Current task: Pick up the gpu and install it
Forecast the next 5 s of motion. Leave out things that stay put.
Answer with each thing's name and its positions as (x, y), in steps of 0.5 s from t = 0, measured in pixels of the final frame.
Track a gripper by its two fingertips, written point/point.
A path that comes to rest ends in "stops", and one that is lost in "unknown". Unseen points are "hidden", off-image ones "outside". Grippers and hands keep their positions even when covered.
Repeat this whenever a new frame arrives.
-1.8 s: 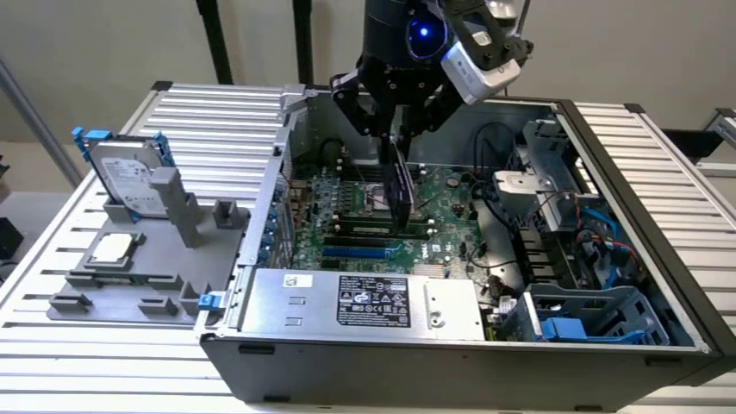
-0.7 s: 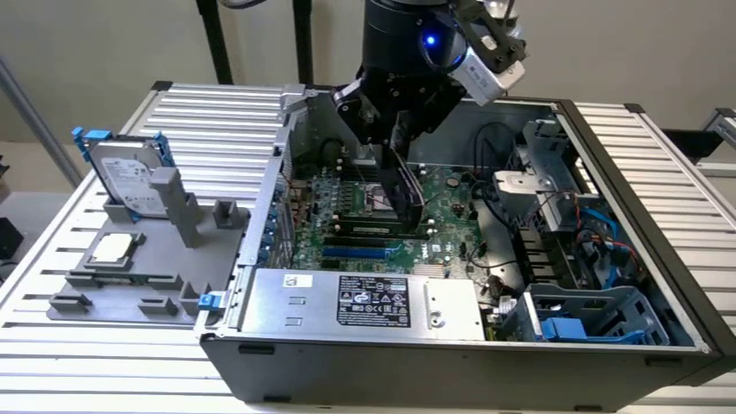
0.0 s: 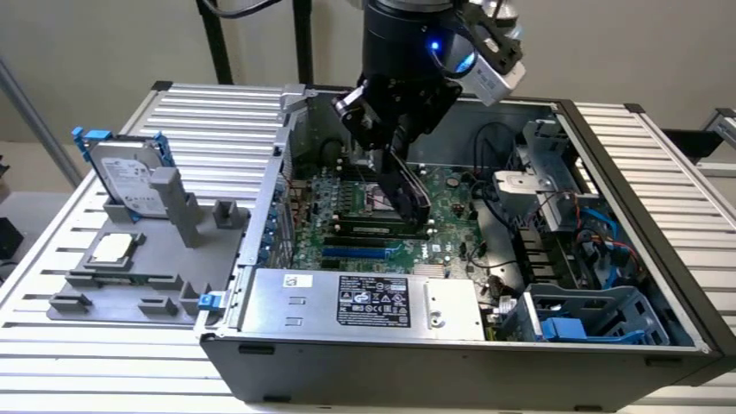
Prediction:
black graphics card: (391, 181) (390, 181) (389, 182) (389, 183) (388, 184) (387, 184) (386, 186) (386, 188) (385, 190) (384, 193) (383, 196)
gripper: (390, 166)/(390, 166) (389, 168)/(389, 168) (388, 170)/(388, 170) (388, 173)/(388, 173) (387, 176)/(387, 176) (387, 179)/(387, 179) (387, 182)/(387, 182) (387, 184)/(387, 184) (387, 187)/(387, 187) stops

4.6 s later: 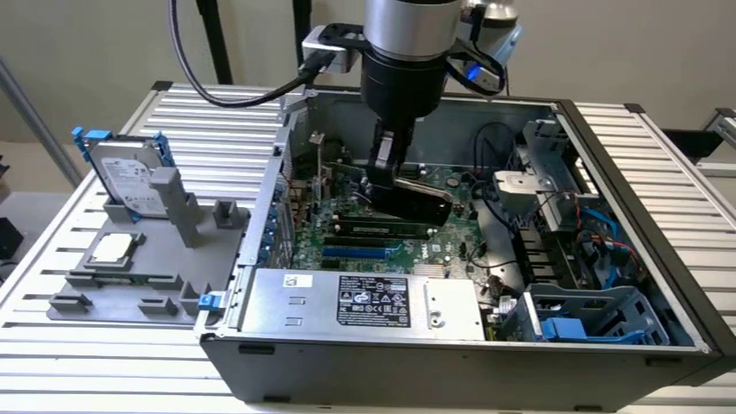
black graphics card: (384, 193) (383, 197) (382, 200) (381, 204) (376, 208) (366, 214) (359, 219) (355, 223) (351, 227) stops
gripper: (387, 190)/(387, 190) (387, 193)/(387, 193) (386, 196)/(386, 196) (385, 202)/(385, 202) (380, 208)/(380, 208) (369, 213)/(369, 213) (362, 218)/(362, 218) (359, 223)/(359, 223) (356, 228)/(356, 228) stops

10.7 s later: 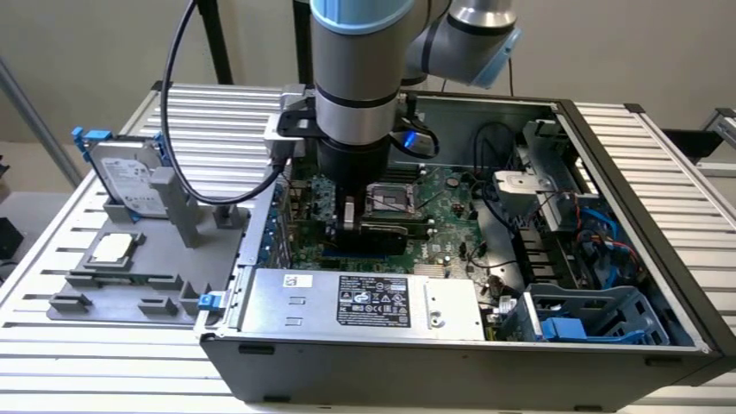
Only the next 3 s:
gripper: (349, 235)/(349, 235) (348, 235)/(348, 235) (348, 235)/(348, 235) (348, 237)/(348, 237) (348, 237)/(348, 237) (350, 200)/(347, 252) (350, 188)/(347, 240)

